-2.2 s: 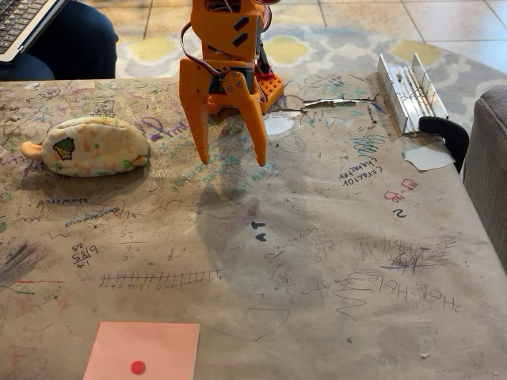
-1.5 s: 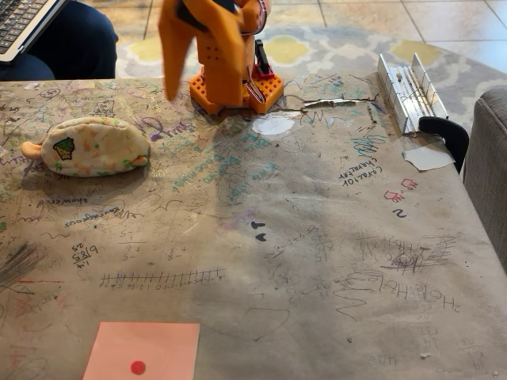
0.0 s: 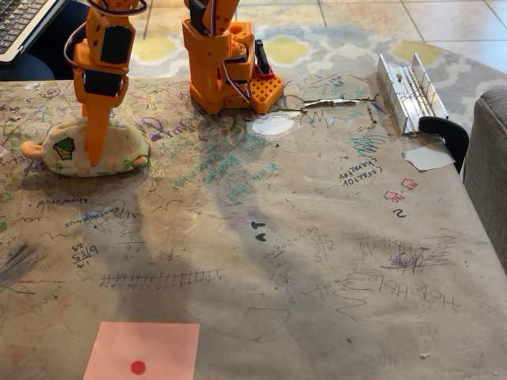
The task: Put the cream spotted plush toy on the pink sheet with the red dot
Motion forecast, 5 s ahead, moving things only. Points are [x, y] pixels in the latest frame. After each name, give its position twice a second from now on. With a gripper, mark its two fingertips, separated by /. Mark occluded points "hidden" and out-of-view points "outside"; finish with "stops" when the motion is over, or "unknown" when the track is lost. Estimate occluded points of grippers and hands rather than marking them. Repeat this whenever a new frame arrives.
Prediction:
cream spotted plush toy: [91, 147] hidden hidden hidden hidden [192, 90] [189, 221] [189, 221] [216, 124] [250, 3] hidden
gripper: [83, 133]/[82, 162] [82, 134]/[81, 136] [135, 90]/[135, 90] outside outside [168, 118]/[173, 125] [184, 157]/[219, 184] [183, 188]/[200, 238] [178, 190]/[179, 192] [244, 29]/[245, 28] outside

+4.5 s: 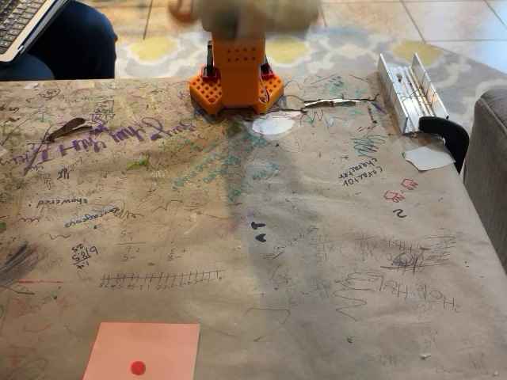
cream spotted plush toy: [250, 3] hidden [161, 281] [161, 281] [161, 281] [161, 281] [161, 281] [161, 281] [161, 281] [161, 281] [154, 279]
gripper: [244, 29]/[245, 28] outside [141, 181]/[155, 249] [99, 276]/[107, 317] [128, 216]/[160, 265] [188, 153]/[221, 176] [163, 210]/[190, 240] [145, 236]/[173, 269] [139, 215]/[163, 248] [135, 240]/[163, 280] [159, 238]/[191, 275]

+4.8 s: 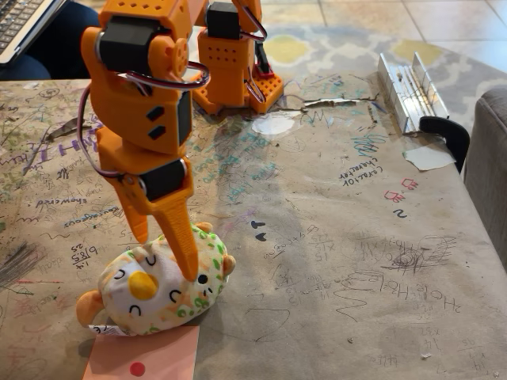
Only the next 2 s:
cream spotted plush toy: [161, 281] [145, 276] [119, 278] [97, 309] [103, 344]
gripper: [149, 244]/[180, 277] [155, 245]/[180, 284] [135, 250]/[136, 251] [105, 295]/[105, 296] [141, 352]/[151, 375]

